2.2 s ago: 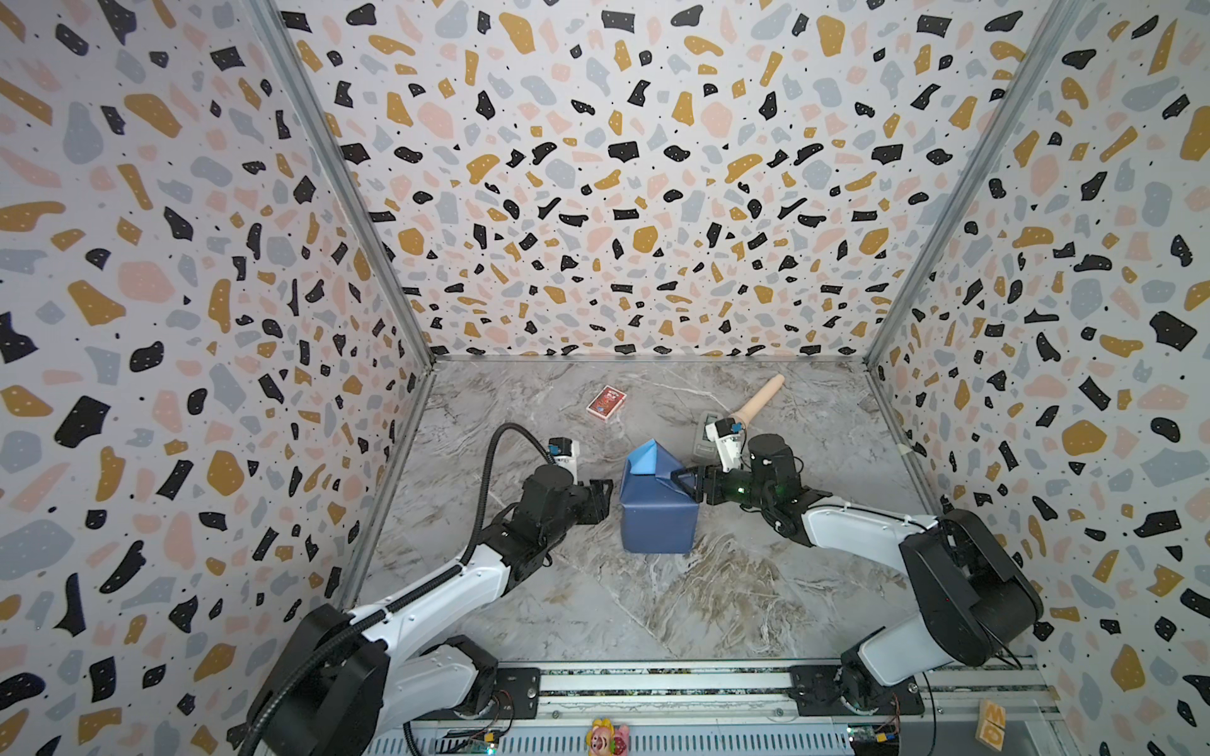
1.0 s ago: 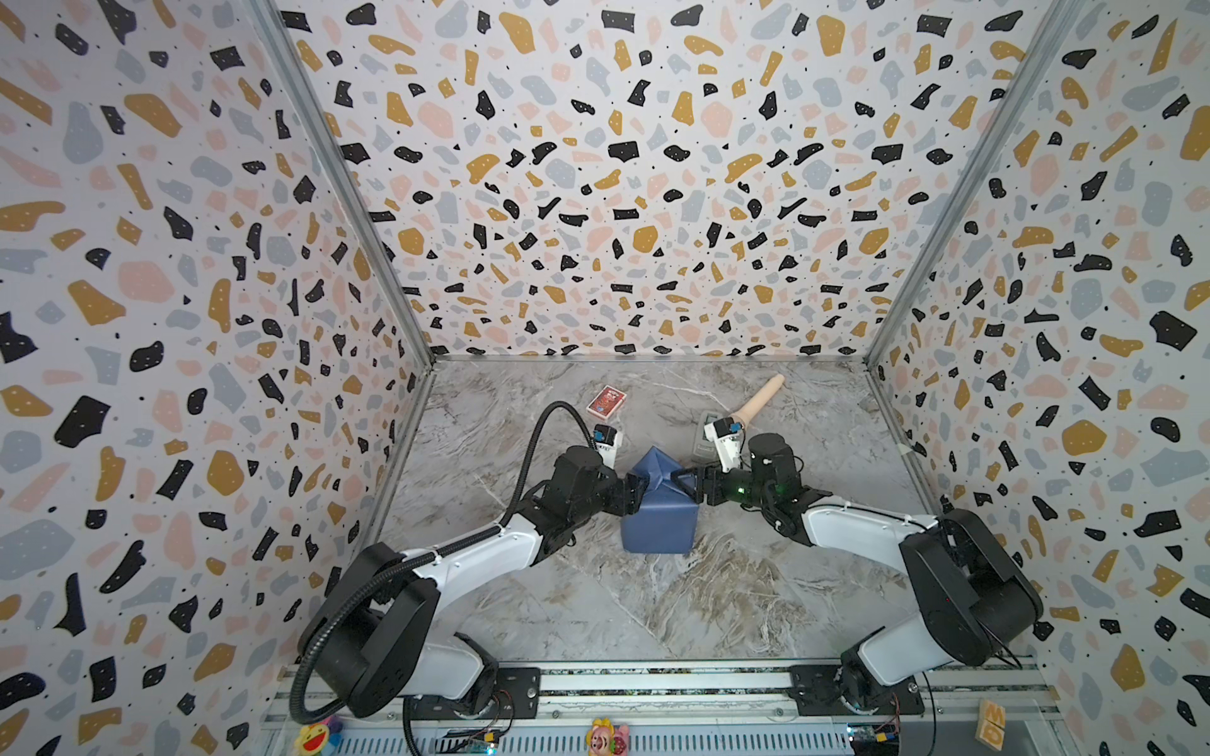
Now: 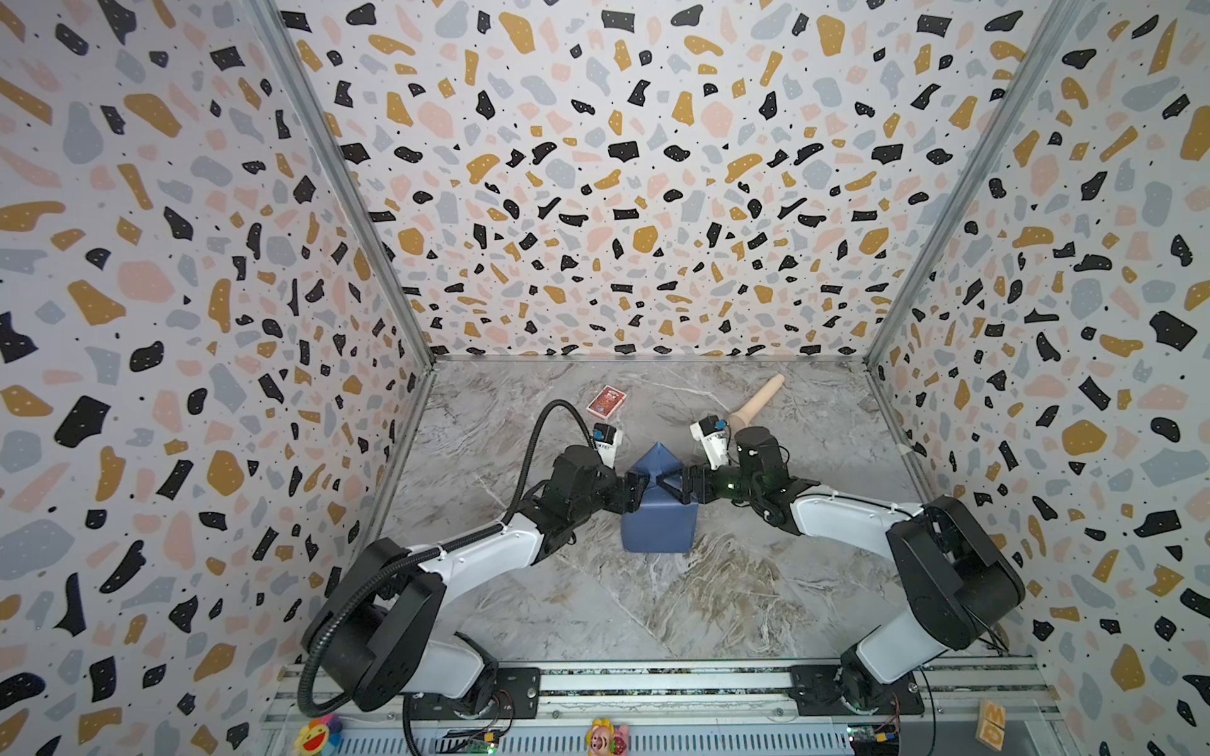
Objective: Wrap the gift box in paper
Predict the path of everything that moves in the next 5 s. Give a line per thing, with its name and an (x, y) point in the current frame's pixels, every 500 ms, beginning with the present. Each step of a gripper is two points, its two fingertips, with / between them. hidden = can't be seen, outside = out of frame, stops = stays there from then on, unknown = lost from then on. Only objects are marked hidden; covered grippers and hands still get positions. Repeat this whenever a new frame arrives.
robot's left gripper: (619, 470)/(649, 477) (615, 458)/(648, 472) (651, 426)/(672, 451) (666, 450)/(669, 456) (668, 454)/(668, 454) (666, 455)/(666, 455) (667, 486)/(667, 486) (670, 505)/(670, 506) (668, 506)/(675, 516) (668, 506)/(678, 523) (642, 485)/(669, 511)
robot's right gripper: (659, 479)/(683, 471) (660, 480)/(680, 475) (660, 480)/(679, 476) (660, 480)/(679, 476) (660, 482)/(684, 477) (682, 477)/(702, 477) (683, 487)/(700, 489) (682, 487)/(700, 490) (689, 488)/(712, 488) (669, 488)/(694, 489) (672, 493)/(695, 493)

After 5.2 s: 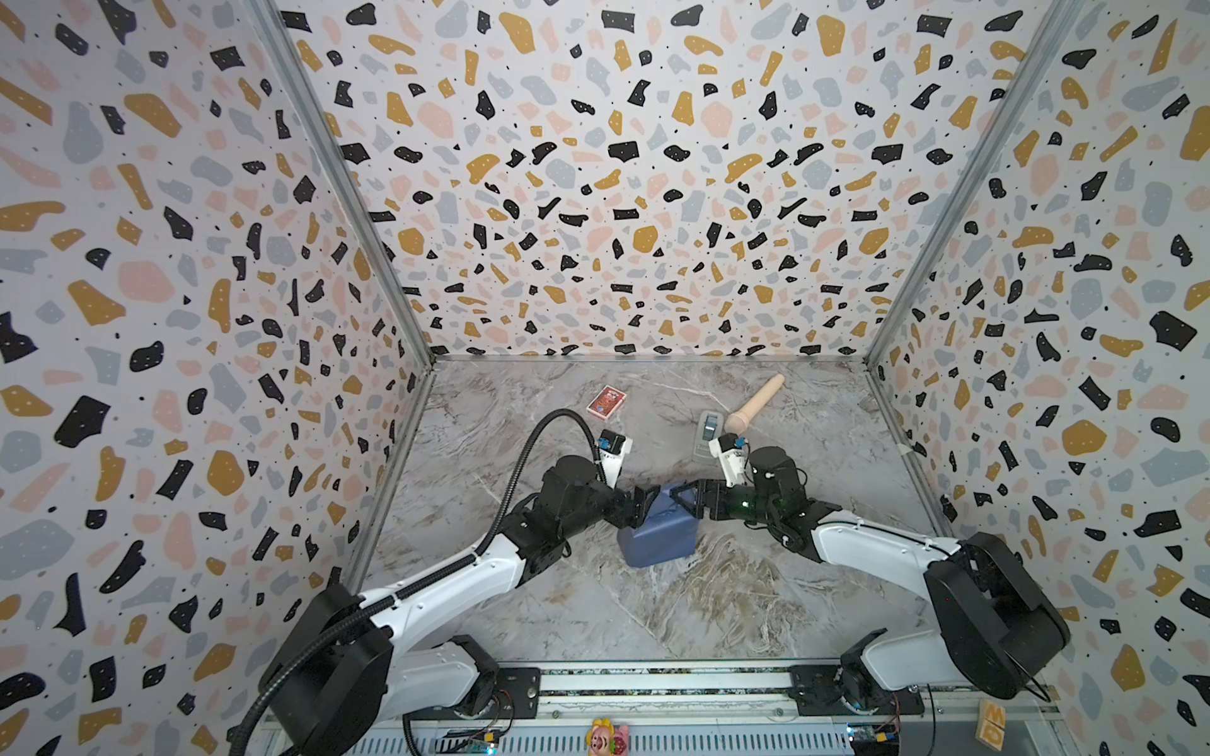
robot's left gripper: (626, 470)/(660, 488) (622, 491)/(658, 510) (624, 490)/(659, 510) (621, 491)/(657, 505) (622, 505)/(654, 508) stops
robot's right gripper: (672, 493)/(695, 493) (671, 493)/(696, 493) (664, 506)/(690, 505) (666, 517)/(691, 517) (666, 516)/(690, 516) (666, 510)/(690, 510) (708, 454)/(726, 461) (708, 438)/(720, 445) (702, 435)/(709, 440) stops

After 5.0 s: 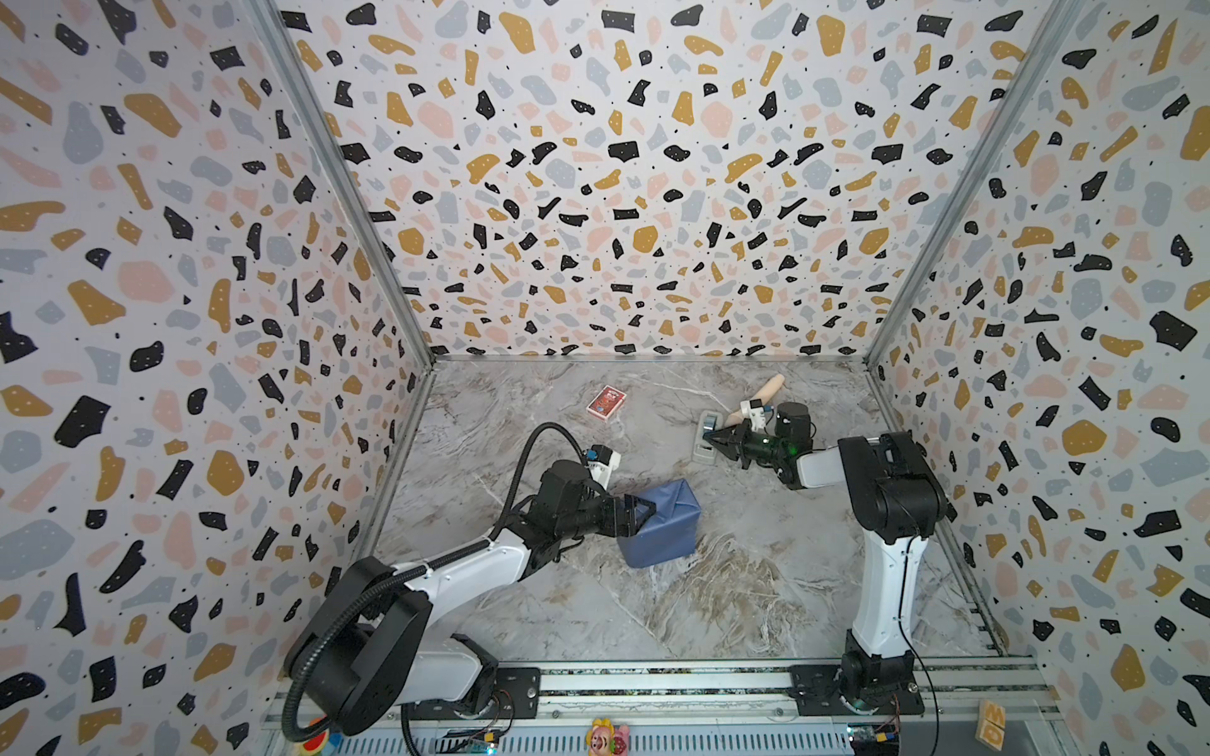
robot's right gripper: (706, 434)/(706, 434) (706, 434)/(706, 434) (705, 453)/(705, 453) (705, 463)/(705, 463) (712, 463)/(712, 463) (727, 462)/(727, 462) (674, 501)/(674, 501) (669, 510)/(669, 510) stops

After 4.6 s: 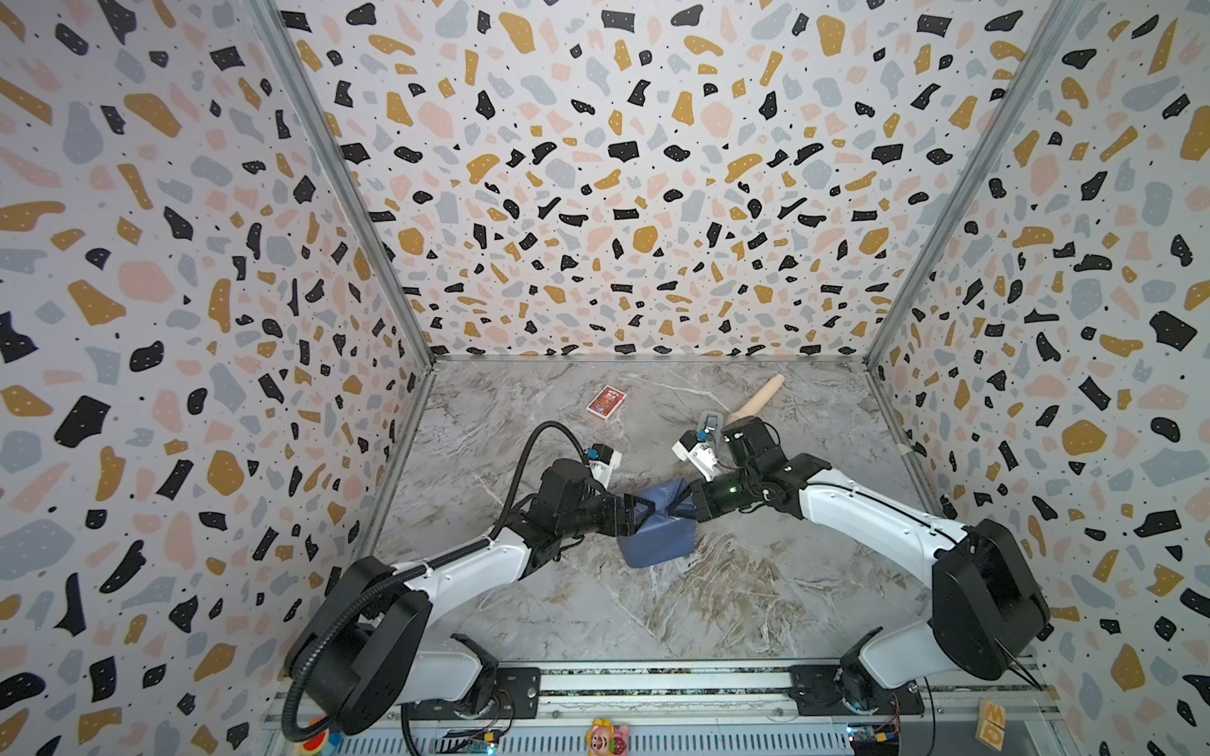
blue paper-wrapped gift box: (656, 524) (656, 524) (656, 524) (656, 524) (656, 524) (656, 524) (656, 524) (658, 522) (657, 519) (647, 502) (637, 479)
robot's left gripper: (626, 502)/(653, 507) (626, 502)/(652, 507) (626, 502)/(652, 507) (627, 502)/(652, 507) (627, 502)/(652, 507) (627, 502)/(652, 507) (627, 502)/(652, 507) (625, 500)/(653, 504) (619, 470)/(650, 473) (576, 460)/(612, 458) (575, 465)/(608, 455)
robot's right gripper: (666, 512)/(666, 512) (665, 509)/(667, 509) (667, 507)/(672, 504) (671, 499)/(673, 498) (664, 502)/(664, 502) (662, 502)/(662, 502) (667, 516)/(668, 516) (679, 531)/(679, 531) (669, 537)/(669, 537) (651, 491)/(651, 491) (668, 455)/(683, 454)

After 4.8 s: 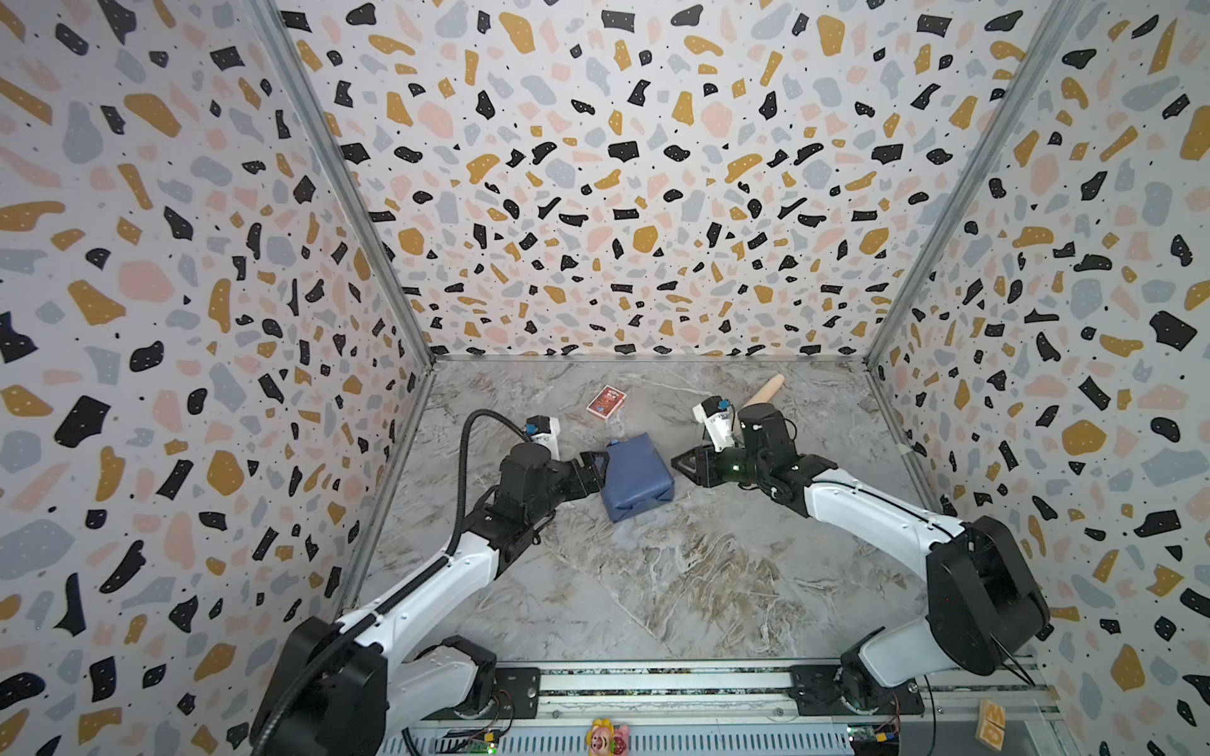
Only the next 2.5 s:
robot's left gripper: (573, 462)/(607, 455) (597, 475)/(624, 464) (535, 457)/(574, 444) (468, 462)/(517, 448) (473, 466)/(521, 459) (476, 464)/(524, 459)
robot's right gripper: (670, 463)/(680, 461) (649, 470)/(663, 472) (720, 457)/(754, 458) (821, 479)/(870, 491) (793, 455)/(839, 456) (794, 461)/(842, 463)

